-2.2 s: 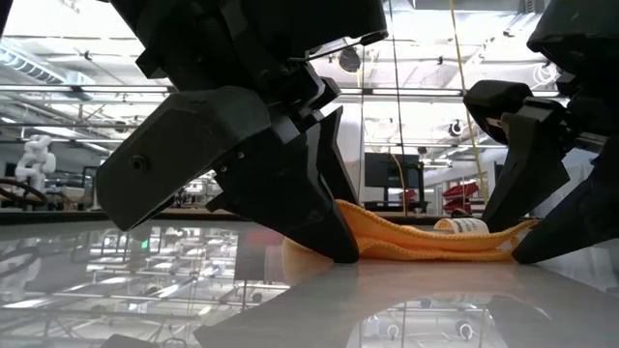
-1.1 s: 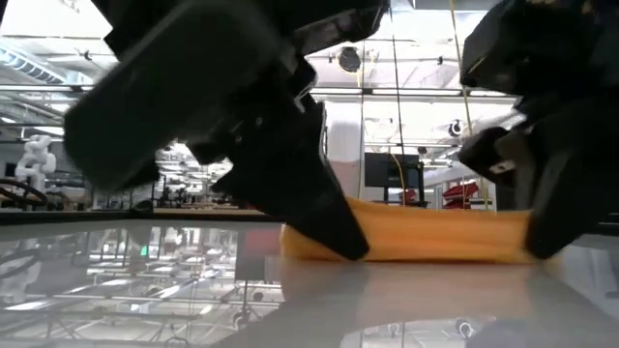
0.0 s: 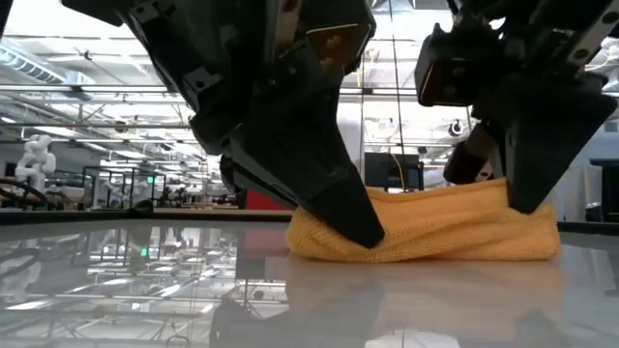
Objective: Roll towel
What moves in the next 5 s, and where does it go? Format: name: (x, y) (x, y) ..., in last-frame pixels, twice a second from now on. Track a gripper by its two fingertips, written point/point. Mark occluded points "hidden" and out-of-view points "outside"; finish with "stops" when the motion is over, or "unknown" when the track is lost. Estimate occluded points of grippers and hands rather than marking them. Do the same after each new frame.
orange towel: (426, 224) (422, 227) (451, 224) (462, 222) (464, 220) (464, 218) (462, 217) (451, 214) (439, 210) (436, 210) (434, 211)
robot's left gripper: (374, 233)/(374, 233) (374, 234)/(374, 234) (390, 231)/(390, 231) (411, 219)/(411, 218) (429, 201)/(429, 201) (430, 199)/(430, 198) (426, 190)/(430, 184) (349, 70)/(341, 14) (317, 103)/(269, 124) (351, 179)/(336, 276) (359, 182)/(365, 204)
robot's right gripper: (518, 206)/(516, 207) (526, 237)/(523, 238) (573, 192)/(524, 215) outside/(545, 170) outside/(553, 204) (592, 251)/(540, 219) (575, 249)/(573, 248) (593, 228)/(592, 228) (555, 217)/(555, 217) (548, 216)/(548, 216) (542, 212)/(542, 212)

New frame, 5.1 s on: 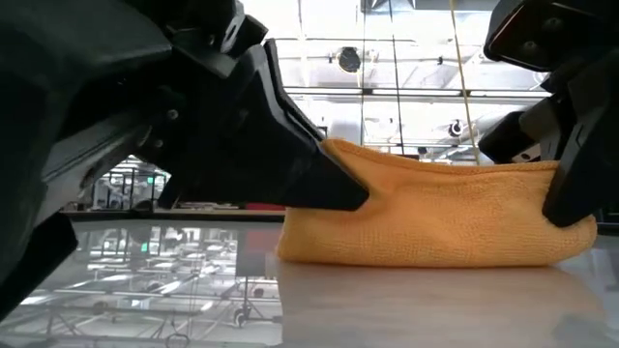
orange towel: (433, 211) (455, 236) (458, 230) (462, 234) (461, 236) (463, 241) (465, 241) (466, 241) (465, 244) (457, 249) (441, 245)
robot's left gripper: (359, 189)/(361, 197) (402, 279)/(403, 279) (376, 232)/(376, 232) (365, 240)/(366, 239) (359, 239)/(361, 238) (345, 259)/(347, 258) (359, 256)/(361, 255) (365, 256)/(366, 255) (364, 258)/(365, 257) (390, 238)/(396, 232) (317, 164)/(352, 97)
robot's right gripper: (542, 212)/(542, 212) (578, 220)/(578, 220) (607, 234)/(607, 234) (615, 240)/(615, 240) outside outside outside outside outside/(568, 209) (617, 301)/(542, 265) (612, 317)/(607, 315)

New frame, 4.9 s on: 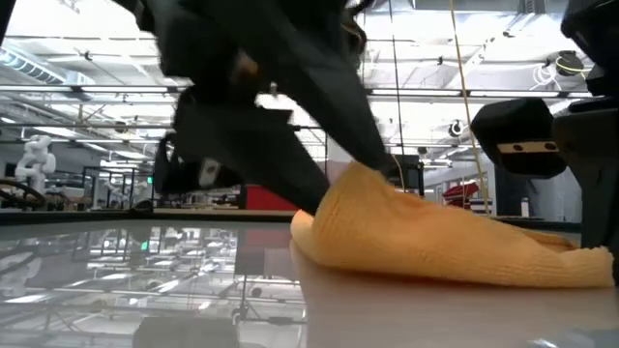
orange towel: (441, 244) (440, 246) (438, 251) (440, 256) (443, 249) (450, 240) (458, 231) (462, 230) (446, 237) (426, 238) (422, 235)
robot's left gripper: (336, 201)/(375, 146) (301, 17)/outside (347, 193)/(314, 208) (336, 278)/(304, 302) (341, 279)/(341, 279) (346, 234)/(346, 233) (381, 171)/(381, 171) (325, 226)/(325, 225) (308, 238)/(309, 236) (292, 256)/(303, 243) (294, 256)/(306, 242)
robot's right gripper: (602, 310)/(597, 308) outside (610, 321)/(609, 320) (585, 311)/(585, 311) outside outside outside (551, 230)/(551, 230) (547, 245)/(535, 252) (538, 196)/(510, 212) (511, 137)/(468, 155)

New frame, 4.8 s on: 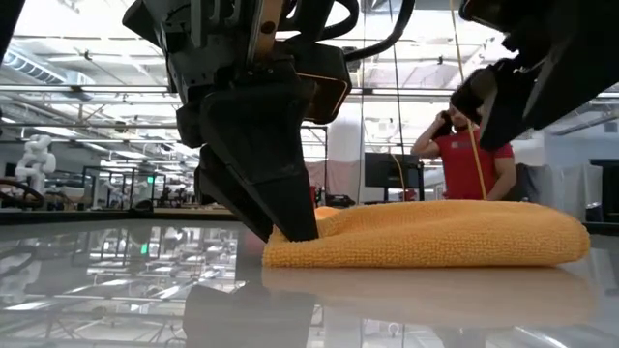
orange towel: (427, 236) (413, 235) (398, 233) (376, 228) (359, 223) (358, 223) (358, 224) (365, 224) (373, 223) (381, 220) (389, 218)
robot's left gripper: (294, 255)/(305, 242) (299, 255)/(311, 242) (300, 246)/(310, 233) (283, 125)/(286, 110) (300, 107)/(295, 102) (325, 202)/(314, 221) (310, 242)/(306, 247) (315, 246)/(315, 246) (324, 243)/(324, 243) (333, 239)/(333, 239) (341, 226)/(340, 226)
robot's right gripper: (525, 122)/(484, 145) (476, 179)/(437, 192) (450, 257)/(423, 258) (428, 269)/(408, 267) (396, 250)/(385, 257) (397, 241)/(388, 254) (398, 238)/(390, 252) (424, 203)/(414, 218) (464, 150)/(435, 163) (454, 210)/(422, 204) (445, 245)/(433, 241)

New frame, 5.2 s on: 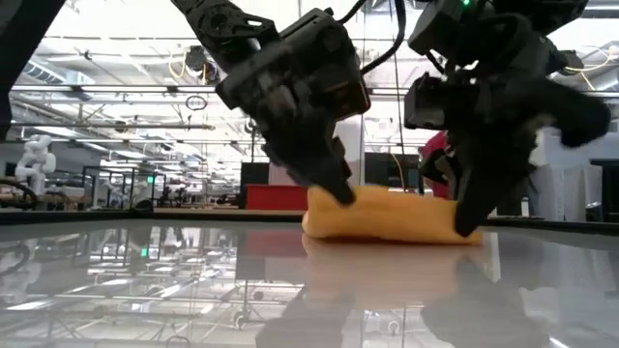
orange towel: (392, 217) (427, 211) (443, 221) (454, 225) (451, 225) (449, 225) (445, 226) (438, 227) (434, 226) (430, 224) (425, 223)
robot's left gripper: (348, 202)/(347, 202) (354, 188)/(354, 188) (351, 216)/(349, 206) (356, 204)/(356, 192) (381, 90)/(374, 71) (393, 191)/(395, 168) (390, 212)/(391, 208) (368, 217)/(368, 217) (362, 233)/(362, 232) (356, 231)/(356, 230) (353, 227)/(353, 226)
robot's right gripper: (457, 234)/(455, 234) (516, 212)/(516, 212) (540, 230)/(539, 231) (555, 250)/(550, 257) (535, 246)/(532, 253) (534, 245)/(531, 252) (519, 244)/(517, 251) (522, 237)/(520, 245) (501, 204)/(493, 224) (512, 126)/(473, 145) (520, 193)/(478, 191)

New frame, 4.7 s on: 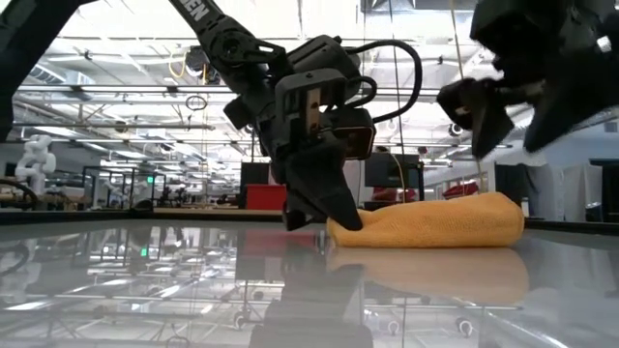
orange towel: (428, 223) (423, 222) (417, 219) (417, 220) (421, 225) (431, 228) (447, 217) (445, 213) (414, 221) stops
robot's left gripper: (355, 229)/(355, 229) (349, 228)/(349, 227) (363, 199)/(365, 167) (361, 149)/(347, 134) (372, 200)/(360, 207) (366, 242)/(364, 248) (371, 211)/(371, 209) (366, 194)/(366, 193) (339, 230)/(340, 228) stops
robot's right gripper: (523, 146)/(476, 153) (514, 220)/(477, 215) (498, 236)/(470, 229) (494, 241)/(484, 239) (492, 241)/(487, 241) (495, 240)/(490, 240) (548, 227)/(543, 231) (542, 215)/(538, 219) (533, 222)/(521, 236) (540, 177)/(508, 194) (523, 168)/(484, 168)

